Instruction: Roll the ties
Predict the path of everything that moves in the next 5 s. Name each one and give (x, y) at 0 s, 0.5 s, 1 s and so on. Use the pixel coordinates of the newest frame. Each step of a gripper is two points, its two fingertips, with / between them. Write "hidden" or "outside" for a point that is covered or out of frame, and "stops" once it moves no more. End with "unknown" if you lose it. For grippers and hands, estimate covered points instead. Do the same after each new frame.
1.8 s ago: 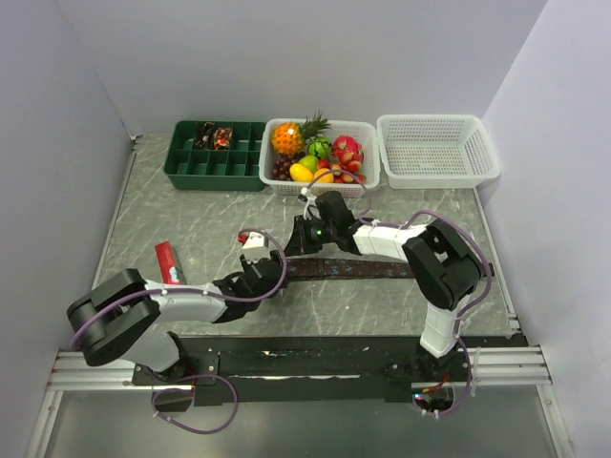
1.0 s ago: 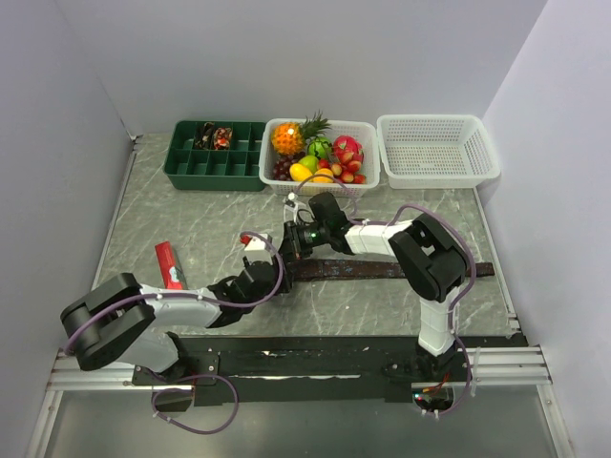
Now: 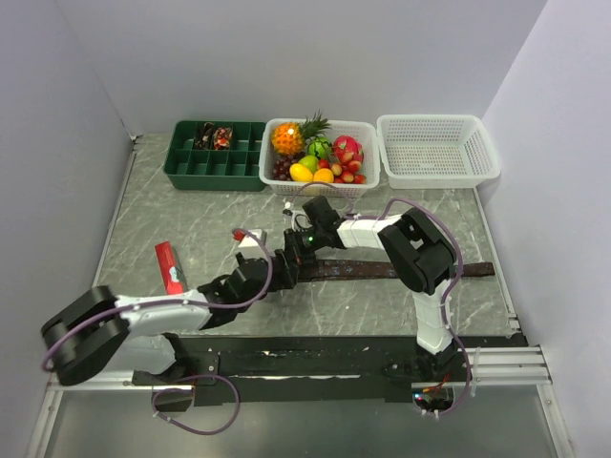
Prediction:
robot's left gripper: (271, 268)/(297, 267) (249, 273)/(270, 264) (272, 271)/(274, 271) (270, 269)/(271, 269) (271, 269)/(273, 268) (277, 264)/(278, 264) (274, 263)/(276, 263) (263, 261)/(265, 261) (268, 262)/(270, 262) (272, 261)/(274, 261) (263, 266)/(282, 267)

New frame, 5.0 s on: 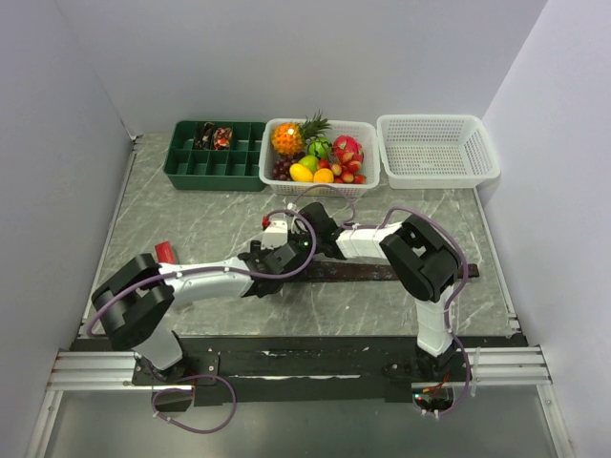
robot's left gripper: (263, 266)/(282, 267) (269, 267)/(287, 266) (278, 265)/(288, 264) (275, 267)/(284, 265) (275, 265)/(285, 262) (280, 263)/(291, 260) (288, 265)/(299, 262) (286, 263)/(302, 259) (265, 265)/(284, 257) (286, 268)/(291, 265) (286, 265)/(286, 264)
robot's right gripper: (277, 270)/(278, 270) (278, 271)/(278, 271) (278, 271)/(278, 271) (278, 271)/(278, 271) (285, 266)/(285, 265) (299, 252)/(300, 251) (296, 261)/(297, 261) (295, 267)/(295, 267) (296, 264)/(296, 264) (296, 263)/(296, 263) (297, 260)/(298, 260)

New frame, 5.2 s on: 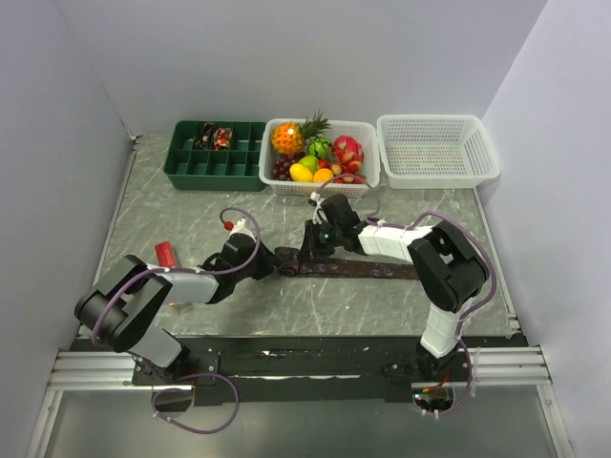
robot's left gripper: (282, 263)/(283, 262) (279, 260)/(279, 260) (279, 260)/(284, 259) (285, 256)/(294, 255) (290, 257)/(299, 256) (292, 260)/(300, 261) (292, 264)/(300, 265) (297, 266)/(310, 268) (306, 267)/(319, 270) (302, 265)/(318, 267) (282, 266)/(298, 262)
robot's right gripper: (299, 257)/(299, 257) (298, 260)/(299, 260) (291, 260)/(292, 260) (289, 260)/(289, 259) (290, 263)/(291, 263) (293, 264)/(293, 264) (303, 261)/(304, 261) (315, 245)/(316, 245) (310, 258)/(311, 258) (314, 263)/(315, 263) (316, 262)/(316, 262)

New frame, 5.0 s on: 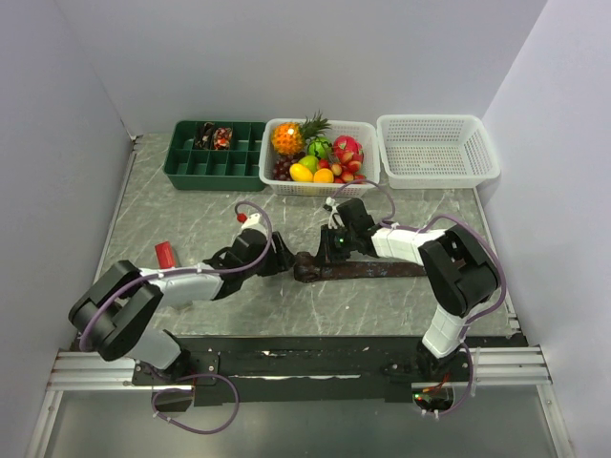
robot's left gripper: (280, 263)/(296, 259) (298, 271)/(310, 266) (304, 268)/(304, 268) (296, 264)/(296, 264) (296, 262)/(297, 262) (297, 260)/(306, 260) (298, 256)/(309, 256) (300, 260)/(309, 259) (298, 261)/(314, 260) (299, 261)/(315, 259) (304, 258)/(318, 257)
robot's right gripper: (315, 262)/(316, 262) (316, 263)/(317, 263) (317, 263)/(317, 263) (317, 262)/(318, 262) (312, 266)/(313, 266) (309, 265)/(310, 265) (304, 263)/(305, 263) (304, 265)/(304, 265) (304, 265)/(304, 265) (315, 266)/(315, 266) (314, 265)/(315, 264)

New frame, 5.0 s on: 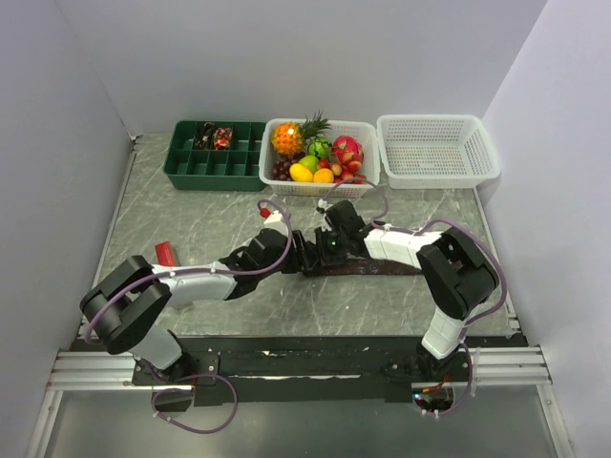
robot's left gripper: (304, 258)/(318, 257) (310, 261)/(316, 261) (315, 260)/(317, 260) (318, 259)/(318, 259) (322, 257)/(323, 257) (329, 259)/(332, 258) (330, 259)/(334, 259) (318, 256)/(328, 253) (303, 262)/(316, 257) (316, 261)/(326, 256) (321, 261)/(322, 260)
robot's right gripper: (314, 265)/(315, 264) (311, 265)/(312, 264) (312, 262)/(313, 262) (318, 262)/(319, 262) (331, 257)/(332, 257) (332, 252)/(333, 252) (335, 256)/(335, 256) (334, 252)/(335, 252) (335, 252)/(335, 252) (337, 255)/(337, 255) (337, 258)/(337, 258)

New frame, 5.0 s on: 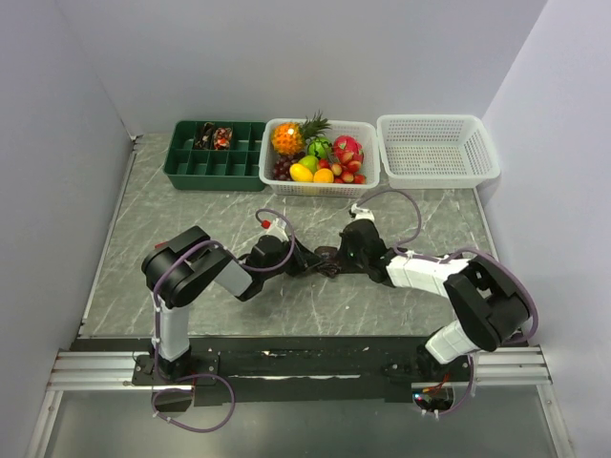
dark brown patterned tie: (372, 263) (370, 263) (363, 262) (359, 261) (357, 260) (356, 259) (354, 258) (351, 257) stops
robot's left gripper: (321, 261)/(323, 260) (319, 261)/(319, 261) (315, 256)/(315, 256) (313, 254)/(313, 254) (312, 253)/(313, 253) (311, 253)/(311, 253) (311, 253)/(311, 253) (309, 251)/(310, 251) (310, 246)/(319, 246) (309, 251)/(317, 251) (313, 253)/(320, 252)
robot's right gripper: (337, 258)/(337, 258) (337, 253)/(337, 253) (335, 267)/(335, 267) (332, 263)/(332, 263) (332, 261)/(332, 261) (333, 258)/(333, 258) (331, 256)/(331, 256) (326, 255)/(326, 255) (318, 256)/(318, 256) (315, 259)/(315, 259) (319, 261)/(319, 261)

